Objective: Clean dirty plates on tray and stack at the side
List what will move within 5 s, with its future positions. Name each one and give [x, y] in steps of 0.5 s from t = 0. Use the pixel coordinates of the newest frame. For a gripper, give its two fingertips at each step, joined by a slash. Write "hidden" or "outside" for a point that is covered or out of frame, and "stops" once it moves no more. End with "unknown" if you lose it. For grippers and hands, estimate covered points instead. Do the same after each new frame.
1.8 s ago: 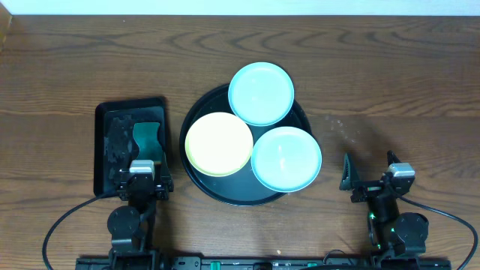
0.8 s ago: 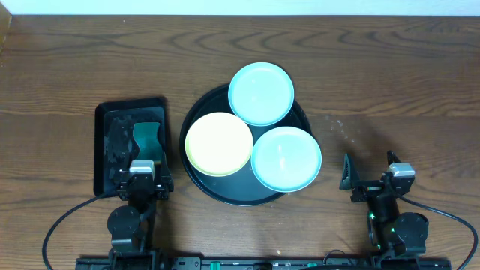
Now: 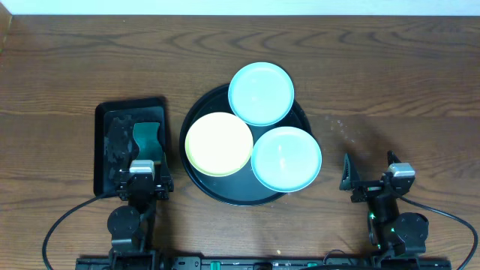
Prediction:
robot's left gripper: [136, 153]/[167, 155] [136, 153]/[167, 155] [135, 150]/[166, 151] [128, 122]/[161, 124] [141, 115]/[171, 114] [150, 116]/[178, 113] [116, 118]/[147, 110] [100, 124]/[131, 113] [98, 124]/[130, 113] [104, 129]/[134, 119] [125, 140]/[149, 135]
robot's right gripper: [349, 155]/[387, 152] [348, 155]/[386, 154] [352, 137]/[393, 136] [354, 81]/[399, 75] [350, 82]/[393, 78] [335, 82]/[370, 84] [269, 102]/[288, 102] [248, 134]/[256, 133] [246, 137]/[253, 135] [249, 136]/[249, 136] [249, 136]/[249, 136]

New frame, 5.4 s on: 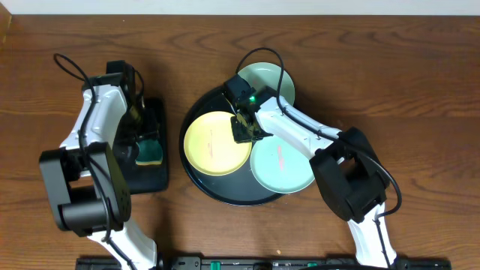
green and yellow sponge: [149, 143] [149, 145] [144, 136] [155, 126] [190, 136] [210, 141] [212, 142] [209, 145] [210, 143] [197, 134] [169, 129]
robot's left gripper: [140, 141]/[158, 137] [151, 142]/[157, 141] [152, 140]/[153, 140] [152, 112]/[153, 112] [197, 135]/[199, 135] [211, 140]/[212, 139] [224, 137]/[225, 137] [201, 144]/[202, 143] [220, 144]/[221, 144] [195, 134]/[197, 134] [171, 114]/[173, 113]

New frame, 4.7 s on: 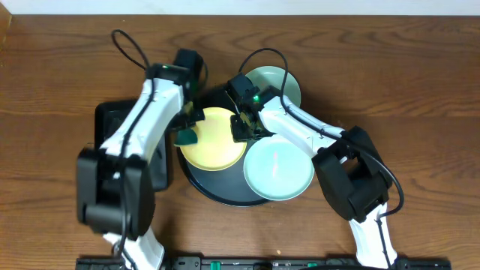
yellow plate: [213, 139] [213, 139] [214, 143] [222, 138] [229, 119] [228, 109] [228, 104] [237, 110] [275, 95] [319, 82] [350, 100]
green and yellow sponge: [187, 130] [157, 128] [139, 127] stops
robot's left gripper: [188, 126]/[189, 126] [151, 114]/[153, 113] [135, 117]/[137, 116] stops
robot's right gripper: [246, 137]/[246, 137] [246, 137]/[246, 137] [244, 138]/[244, 138] [253, 125]/[253, 125] [260, 106]/[260, 106] [249, 103]/[249, 103] [248, 97]/[248, 97] [254, 109]/[254, 109] [276, 95]/[276, 95] [358, 84]/[358, 84] [388, 107]/[388, 107]

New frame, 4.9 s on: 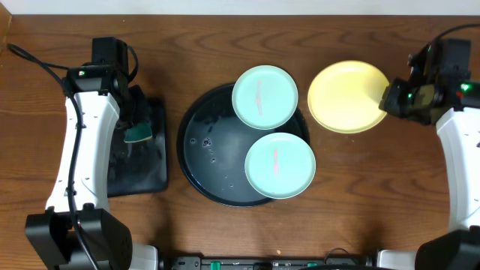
yellow plate: [349, 97] [351, 114] [346, 120] [343, 124] stops
mint green plate: [280, 166] [280, 166] [280, 166] [280, 166] [280, 166] [279, 166] [269, 161] [250, 156] [242, 160] stops
green and yellow sponge: [139, 127] [139, 127] [139, 127] [139, 127] [139, 127] [139, 127] [140, 126] [151, 125] [176, 130] [203, 142] [229, 155]
robot's left gripper: [135, 116]/[137, 116] [135, 116]/[137, 116] [135, 116]/[137, 116] [135, 116]/[137, 115] [135, 116]/[137, 115] [135, 116]/[137, 115] [135, 116]/[137, 115] [143, 115]/[144, 114] [190, 122]/[192, 122] [231, 150]/[233, 150] [249, 158]/[250, 159]
robot's right gripper: [388, 101]/[388, 101] [387, 119]/[387, 119] [375, 132]/[379, 134] [351, 121]/[362, 124] [311, 152]/[323, 153] [310, 157]/[317, 158] [308, 161]/[308, 161] [275, 151]/[275, 151] [273, 159]/[273, 159] stops

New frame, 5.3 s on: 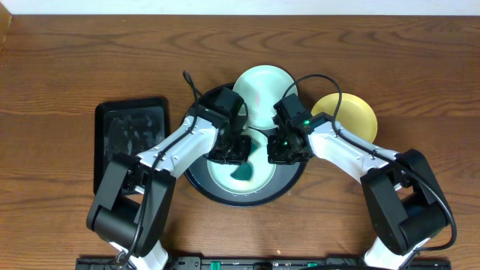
mint green plate: [241, 160] [241, 160] [241, 160] [242, 160] [245, 158] [260, 140] [272, 122] [271, 110] [270, 125] [307, 119] [344, 114]
green and yellow sponge: [245, 162] [229, 162] [235, 156] [204, 140] [157, 124] [149, 125] [143, 126] stops
robot's left gripper: [249, 161]/[250, 161] [224, 158]/[225, 158] [253, 154]/[254, 154] [218, 118]/[220, 118] [149, 116]/[150, 115] [139, 117]/[141, 116] stops
robot's right gripper: [273, 159]/[273, 159] [271, 159]/[271, 159] [273, 159]/[273, 159] [273, 159]/[273, 159] [273, 153]/[273, 153] [280, 132]/[280, 132] [295, 112]/[295, 112] [296, 110]/[296, 110] [289, 127]/[289, 127] [298, 121]/[298, 121] [381, 113]/[381, 113]

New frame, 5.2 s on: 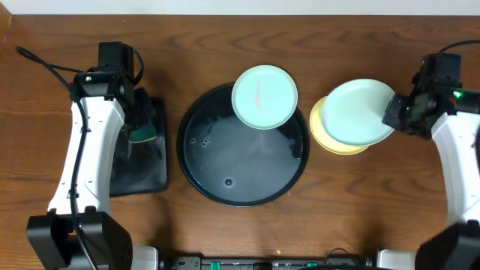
mint green plate: [359, 112] [349, 119] [343, 123] stops
mint green plate: [265, 97] [265, 97] [265, 97] [265, 97] [267, 97] [259, 121] [250, 142] [247, 144] stops
green and yellow sponge: [143, 126] [143, 126] [143, 126] [143, 126] [143, 126] [159, 126] [191, 128] [220, 136] [246, 147] [241, 146] [233, 143]
robot's left gripper: [139, 117]/[141, 116] [139, 117]/[141, 116] [139, 117]/[141, 116] [139, 117]/[141, 116] [139, 117]/[141, 116] [154, 116]/[156, 116] [192, 117]/[194, 117] [229, 131]/[231, 131] [249, 144]/[250, 144] [233, 142]/[234, 142] [255, 142]/[257, 143]
robot's right gripper: [396, 120]/[396, 120] [385, 128]/[388, 129] [345, 93]/[363, 97] [293, 81]/[308, 80] [296, 90]/[296, 90] [291, 102]/[291, 102] [278, 134]/[278, 134] [276, 137]/[276, 137] stops

